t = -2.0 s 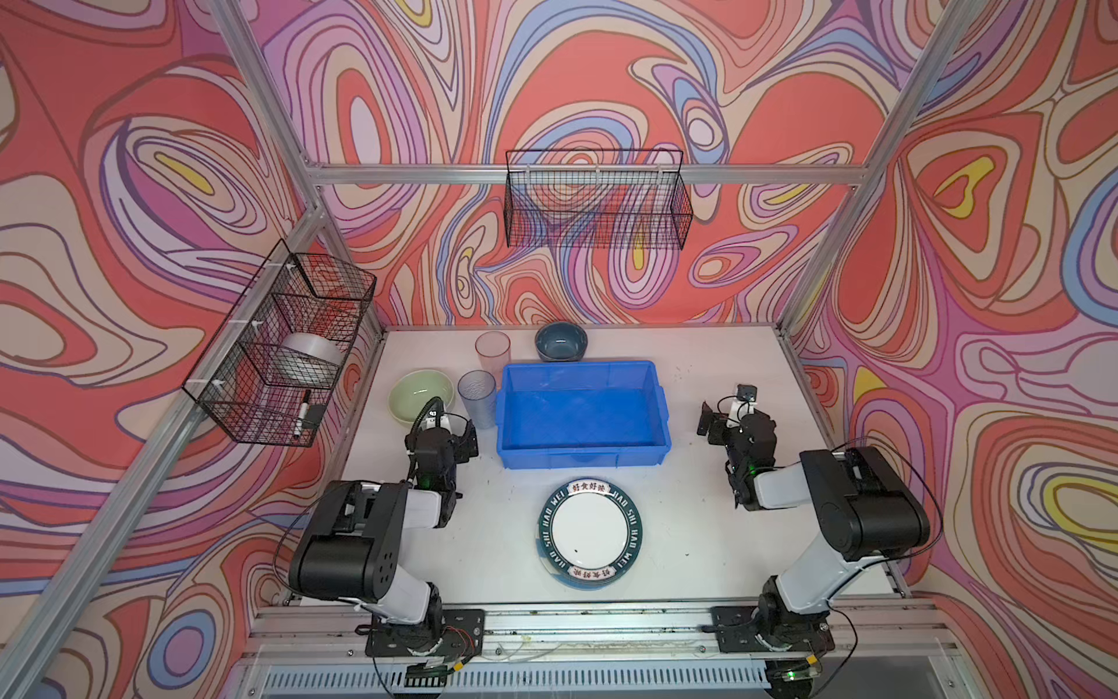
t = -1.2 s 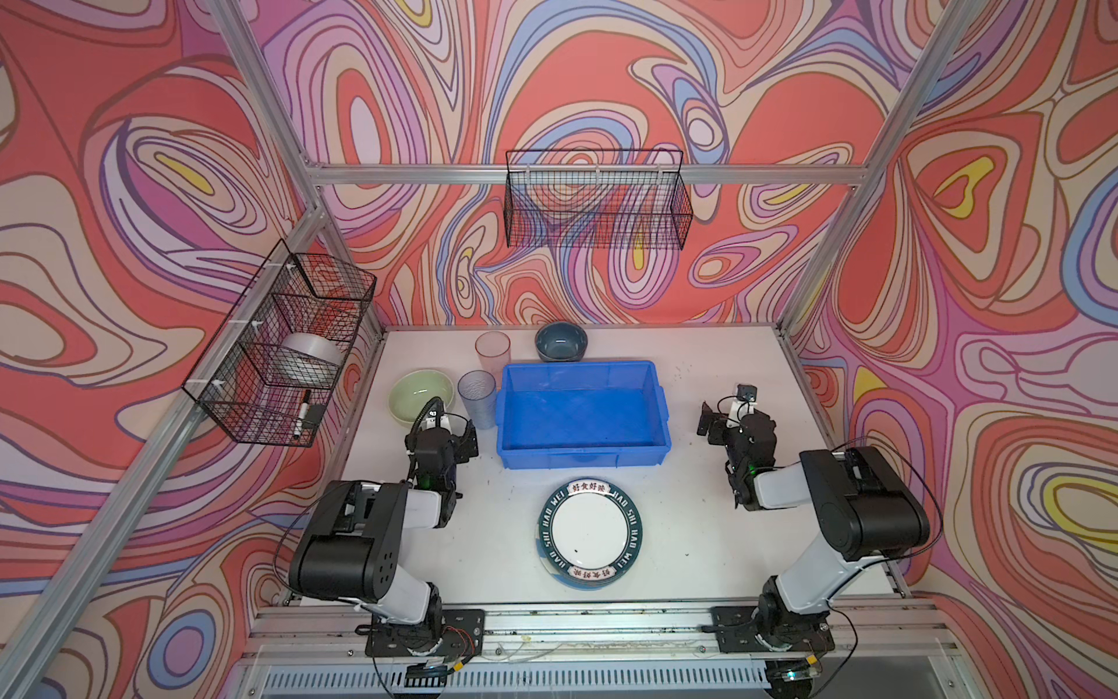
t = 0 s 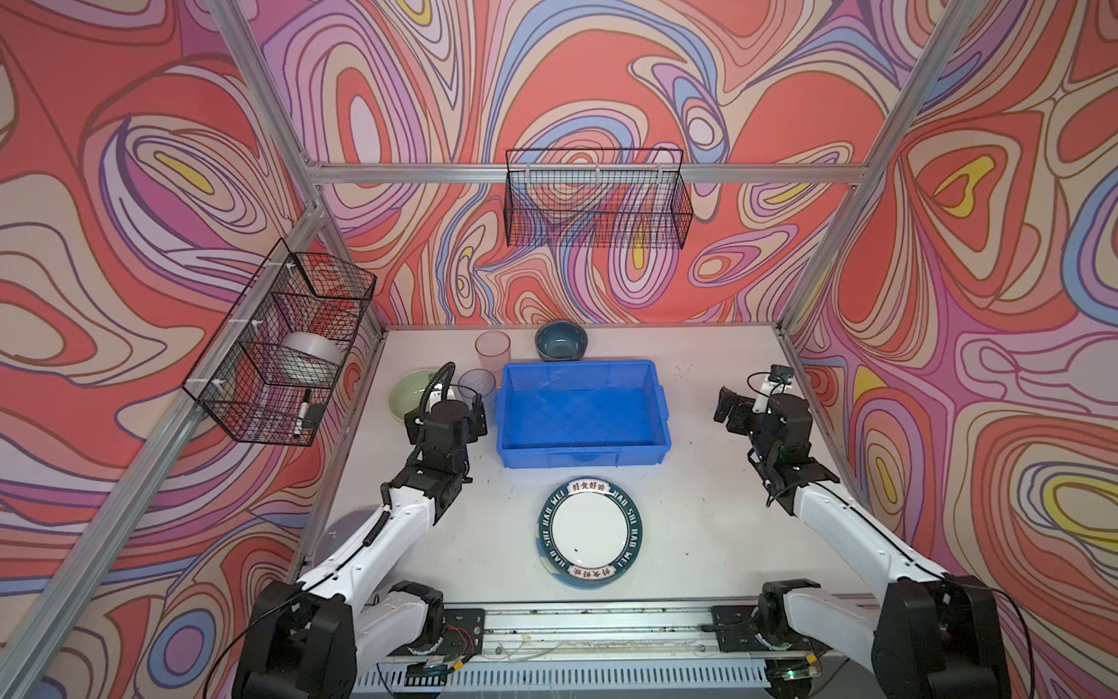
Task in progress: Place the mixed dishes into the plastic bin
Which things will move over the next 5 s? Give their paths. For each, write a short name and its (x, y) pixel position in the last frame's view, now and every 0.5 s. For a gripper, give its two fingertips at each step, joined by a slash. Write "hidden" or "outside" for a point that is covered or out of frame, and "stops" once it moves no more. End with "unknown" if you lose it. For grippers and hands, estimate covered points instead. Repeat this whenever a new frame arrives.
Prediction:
robot's left gripper: (423, 407)/(470, 399) (434, 426)/(474, 415) (484, 461)/(512, 455) (525, 505)/(540, 504) (537, 524)/(545, 524) stops
robot's right gripper: (723, 391)/(766, 401) (706, 405)/(741, 414) (669, 437)/(696, 443) (655, 470)/(675, 474) (646, 491)/(661, 495) (636, 503)/(649, 505) (633, 511)/(643, 512) stops

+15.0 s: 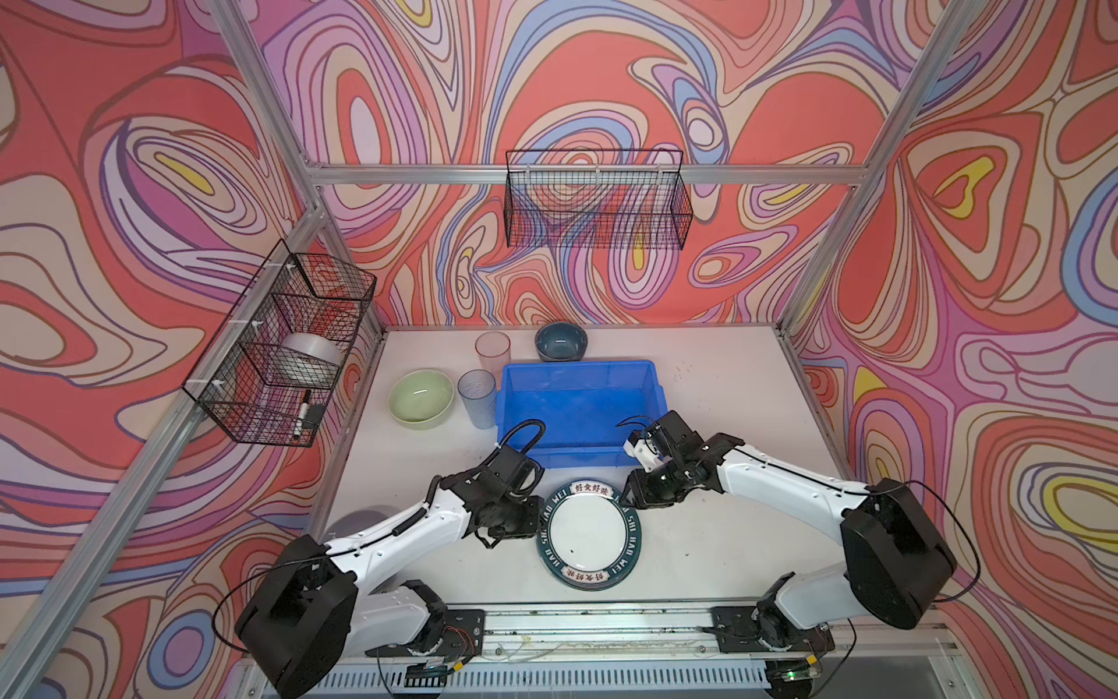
white plate with dark green lettered rim: (589, 533) (589, 535) (589, 535) (589, 535) (589, 535) (587, 535) (581, 536) (581, 534) (583, 530) (573, 516) (566, 470)
robot's left gripper: (541, 527)/(542, 527) (541, 527)/(541, 527) (541, 527)/(541, 527) (541, 527)/(541, 527) (541, 527)/(541, 527) (540, 527)/(541, 527) (536, 524)/(536, 524) (538, 526)/(539, 526) (537, 532)/(538, 532) (514, 505)/(527, 502) (491, 464)/(507, 459)
robot's right gripper: (620, 504)/(633, 503) (632, 515)/(644, 514) (630, 528)/(639, 527) (630, 525)/(640, 525) (631, 525)/(640, 525) (629, 527)/(637, 527) (623, 531)/(630, 532) (614, 530)/(621, 532) (608, 518)/(610, 519) (600, 507)/(602, 507) (593, 452)/(595, 452)

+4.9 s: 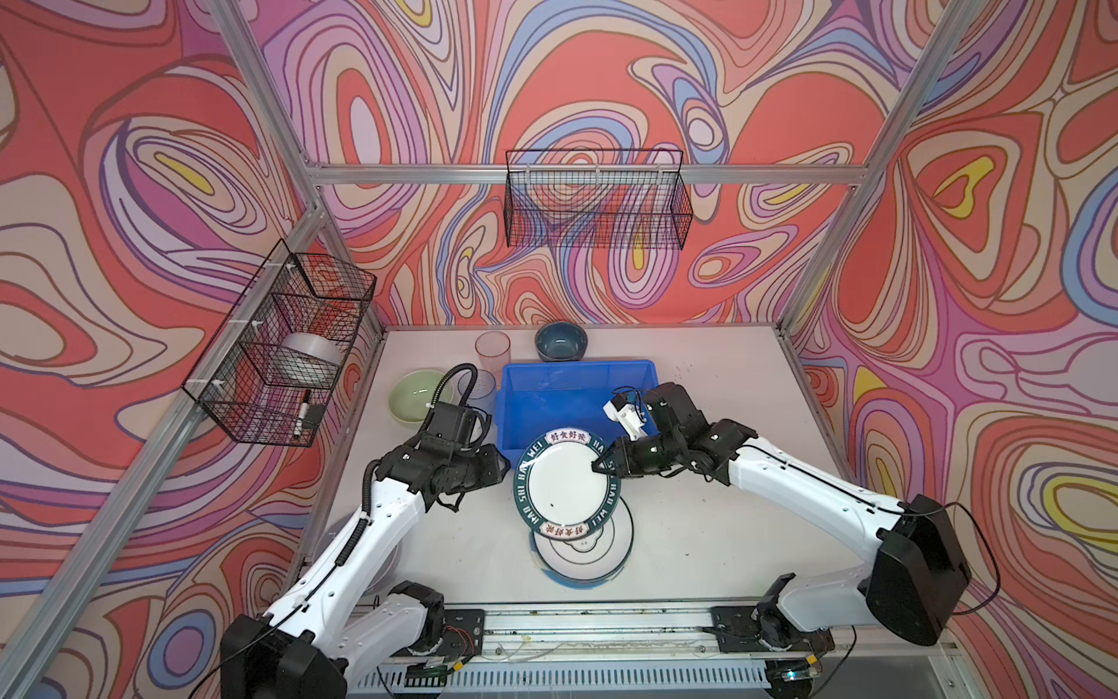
white plate with dark green lettered rim: (566, 484) (566, 412) (559, 402) (559, 411) (557, 423) stops
robot's left gripper: (490, 471)/(507, 466) (493, 448)/(506, 445) (500, 441)/(508, 440) (505, 442)/(507, 442) (511, 449)/(513, 449) (513, 456)/(519, 454) (513, 456)/(519, 455) (512, 455)/(519, 454) (510, 457)/(519, 455) (498, 453)/(518, 449) (515, 500)/(533, 500)
robot's right gripper: (593, 468)/(596, 468) (592, 403)/(595, 404) (583, 391)/(586, 392) (581, 401)/(583, 401) (580, 414)/(582, 415) (580, 421)/(587, 423) (579, 427)/(596, 428) (578, 429)/(602, 429) (575, 432)/(599, 431) (590, 418)/(615, 416) (620, 478)/(638, 475)

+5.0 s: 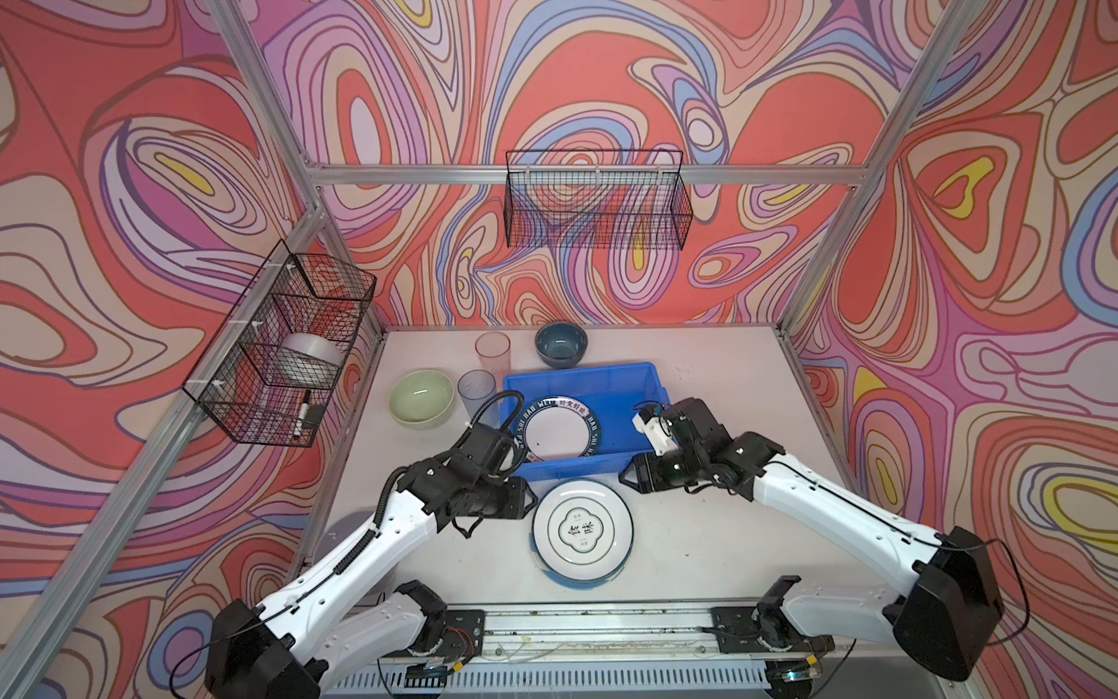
white plate with black emblem: (582, 529) (582, 529) (582, 529) (582, 529) (580, 529) (578, 526) (577, 520) (575, 513) (571, 480) (565, 431) (561, 417)
robot's left gripper: (515, 500)/(533, 500) (525, 529)/(537, 529) (530, 531)/(535, 531) (533, 531)/(533, 531) (533, 531)/(533, 531) (534, 530)/(534, 530) (535, 531)/(538, 531) (527, 514)/(540, 513) (490, 484)/(512, 480) (494, 459)/(509, 456) (508, 453)/(513, 452)
robot's right gripper: (620, 477)/(638, 475) (630, 520)/(642, 520) (626, 521)/(635, 521) (624, 520)/(633, 521) (623, 519)/(630, 519) (617, 516)/(623, 517) (616, 515)/(618, 515) (616, 511)/(617, 512) (602, 461)/(603, 461) (601, 404)/(602, 405) (594, 409)/(595, 410)

